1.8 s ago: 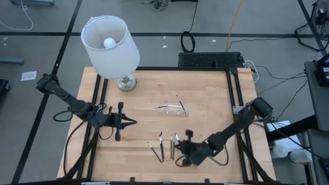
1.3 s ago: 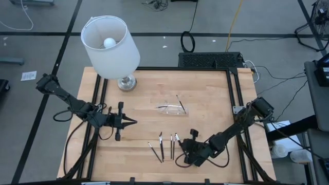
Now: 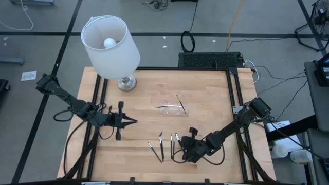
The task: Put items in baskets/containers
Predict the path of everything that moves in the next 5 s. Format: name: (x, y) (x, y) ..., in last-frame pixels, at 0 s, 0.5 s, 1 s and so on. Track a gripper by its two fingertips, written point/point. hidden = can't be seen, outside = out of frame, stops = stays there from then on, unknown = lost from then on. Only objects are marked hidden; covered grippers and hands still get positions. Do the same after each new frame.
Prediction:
thin black paintbrush: (182, 145) (182, 145) (182, 145) (182, 145) (181, 145) (182, 145) (183, 144) (185, 144) (189, 145) (188, 145) (183, 147)
thin black paintbrush: (180, 146) (180, 146) (180, 146) (180, 146) (180, 146) (180, 147) (178, 150) (177, 152) stops
robot's right gripper: (178, 144)/(178, 144) (178, 143)/(178, 143) (177, 144)/(177, 144) (179, 142)/(179, 142) (176, 143)/(176, 143) (177, 142)/(177, 142) (178, 142)/(178, 142) (173, 143)/(173, 143) (188, 145)/(189, 144) (185, 142)/(190, 136) (186, 139)/(189, 134)

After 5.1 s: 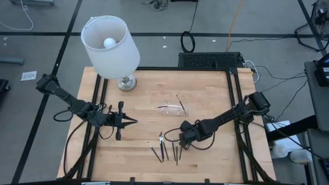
thin black paintbrush: (182, 147) (182, 147) (182, 147) (182, 147) (185, 146) (186, 144) (183, 137) (179, 129) (178, 127) (171, 119) (167, 110)
robot's right gripper: (184, 139)/(187, 134) (183, 147)/(187, 143) (180, 145)/(185, 142) (181, 143)/(185, 139) (186, 142)/(188, 141) (183, 140)/(183, 140) (174, 127)/(174, 127) (176, 126)/(176, 126) (177, 127)/(177, 127) (170, 118)/(170, 118) (166, 104)/(166, 104)

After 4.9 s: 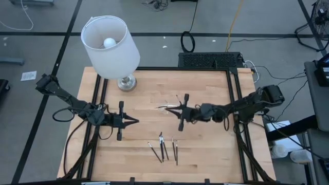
thin black paintbrush: (167, 111) (167, 104) (169, 102) (170, 103) stops
robot's right gripper: (167, 108)/(167, 108) (166, 99)/(166, 99) (167, 96)/(167, 96) (167, 97)/(167, 97) (167, 99)/(167, 99) (168, 99)/(168, 99) (169, 98)/(169, 98) (169, 98)/(169, 98) (166, 99)/(166, 99) (168, 105)/(168, 103) (179, 119)/(179, 114)

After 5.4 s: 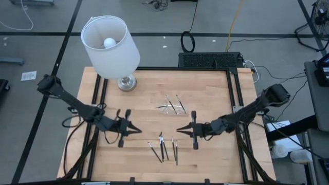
robot's left gripper: (142, 131)/(141, 132) (148, 144)/(147, 145) (148, 145)/(148, 146) (148, 145)/(148, 146) (148, 144)/(148, 145) (151, 140)/(151, 141) stops
robot's right gripper: (177, 130)/(177, 130) (177, 146)/(177, 146) (179, 154)/(179, 154) (171, 147)/(171, 147) (171, 165)/(171, 165) (173, 166)/(173, 166) (175, 166)/(175, 166) (177, 164)/(177, 164) (181, 160)/(181, 160) (182, 155)/(182, 155) (183, 152)/(183, 152)

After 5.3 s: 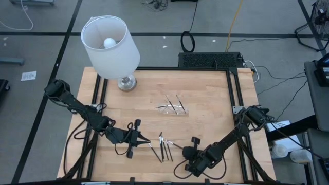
thin black paintbrush: (180, 147) (181, 145) (180, 141) (180, 140) (181, 139) (183, 139) (179, 146) (172, 158) (168, 156) (163, 155) (160, 153)
robot's left gripper: (150, 141)/(150, 142) (150, 142)/(150, 143) (149, 142)/(149, 143) (149, 142)/(149, 143) (149, 142)/(149, 143) (149, 142)/(149, 143) (150, 144)/(150, 146) (146, 161)/(146, 162) (152, 157)/(149, 166) (156, 151)/(152, 162) (159, 148)/(155, 157)
robot's right gripper: (183, 150)/(183, 150) (178, 153)/(178, 153) (171, 144)/(172, 137) (174, 139)/(177, 132) (178, 138)/(181, 132) (179, 134)/(179, 134) (173, 139)/(173, 139) (174, 157)/(174, 157) (166, 159)/(166, 159) (162, 157)/(162, 157) (160, 153)/(160, 153)

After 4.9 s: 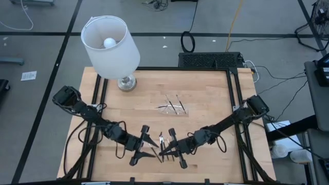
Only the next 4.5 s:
thin black paintbrush: (160, 154) (159, 153) (157, 151) (155, 148) (150, 133) (144, 117) (144, 103) (151, 97) (155, 99) (161, 100)
robot's left gripper: (158, 148)/(155, 157) (159, 147)/(156, 156) (160, 147)/(158, 152) (158, 151)/(158, 151) (156, 147)/(156, 148) (141, 128)/(141, 128) (144, 102)/(144, 103) (150, 96)/(150, 96) (154, 99)/(154, 100) (160, 98)/(160, 98)
robot's right gripper: (160, 154)/(160, 154) (158, 149)/(158, 149) (158, 149)/(158, 149) (158, 150)/(158, 150) (160, 152)/(159, 147) (168, 155)/(166, 148) (174, 138)/(174, 135) (179, 128)/(179, 128) (182, 128)/(182, 128) (182, 129)/(182, 129)

